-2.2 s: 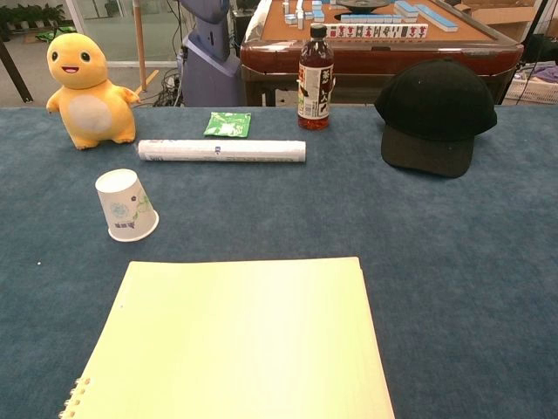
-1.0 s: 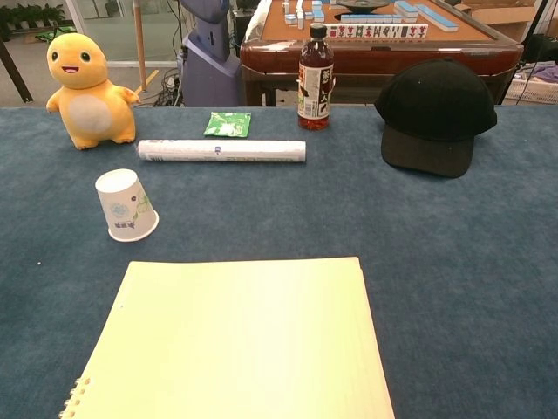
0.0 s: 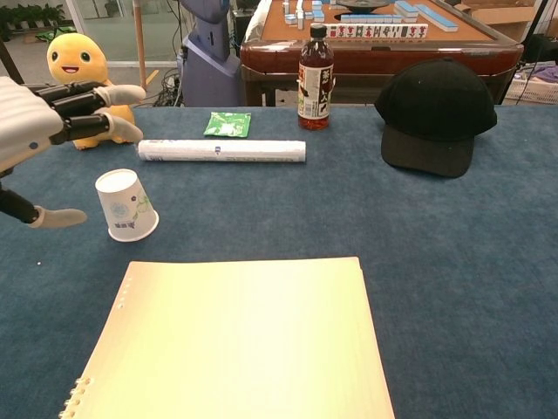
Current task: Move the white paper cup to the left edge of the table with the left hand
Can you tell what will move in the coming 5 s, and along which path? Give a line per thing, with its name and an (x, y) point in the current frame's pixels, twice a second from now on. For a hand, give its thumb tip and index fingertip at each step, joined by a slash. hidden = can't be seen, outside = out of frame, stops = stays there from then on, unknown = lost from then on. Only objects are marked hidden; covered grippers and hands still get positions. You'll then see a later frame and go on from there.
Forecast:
white paper cup: (126, 206) (126, 206) (126, 206) (126, 206) (126, 206) (126, 205) (124, 203) (120, 203) (114, 198) (103, 198) (88, 207)
left robot hand: (85, 216)/(140, 138) (90, 219)/(146, 156) (102, 215)/(160, 161) (116, 215)/(175, 168) (118, 214)/(174, 172) (111, 212)/(161, 176) (102, 211)/(146, 176) (98, 208)/(137, 176) (94, 207)/(124, 170) (87, 209)/(106, 169) (73, 216)/(87, 178)

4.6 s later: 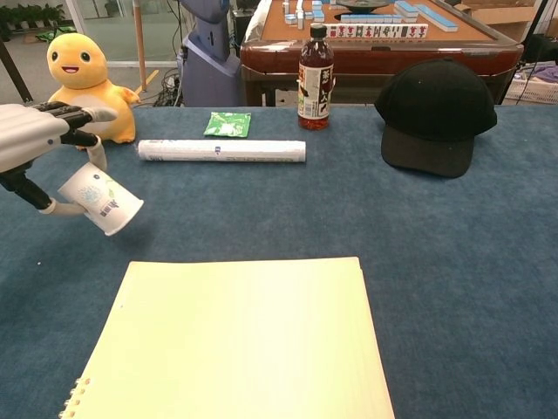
white paper cup: (101, 198) (84, 209) (67, 220) (54, 230) (54, 230) (54, 230) (54, 230) (54, 230) (51, 231) (51, 227) (50, 207)
left robot hand: (85, 209)/(102, 169) (70, 218)/(83, 180) (53, 227)/(65, 185) (31, 235)/(59, 170) (26, 234)/(69, 170) (27, 238)/(82, 178) (37, 246)/(93, 190) (50, 251)/(95, 201) (55, 252)/(89, 209) (57, 246)/(84, 208) (54, 217)/(75, 180)

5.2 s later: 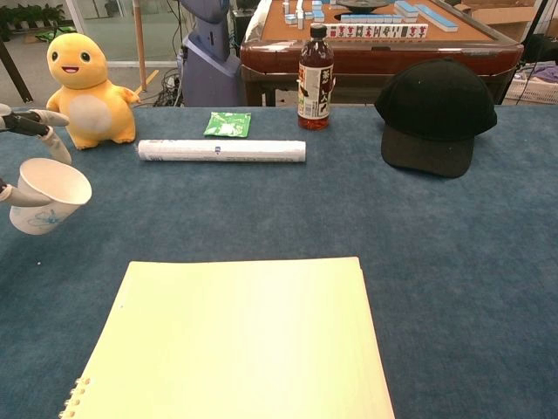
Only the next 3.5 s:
white paper cup: (48, 195) (37, 197) (31, 205) (25, 215) (17, 222) (12, 223) stops
left robot hand: (51, 201)/(69, 163) (37, 195)/(51, 161) (29, 203)/(38, 168) (23, 211)/(32, 176) (13, 219)/(23, 183) outside outside outside

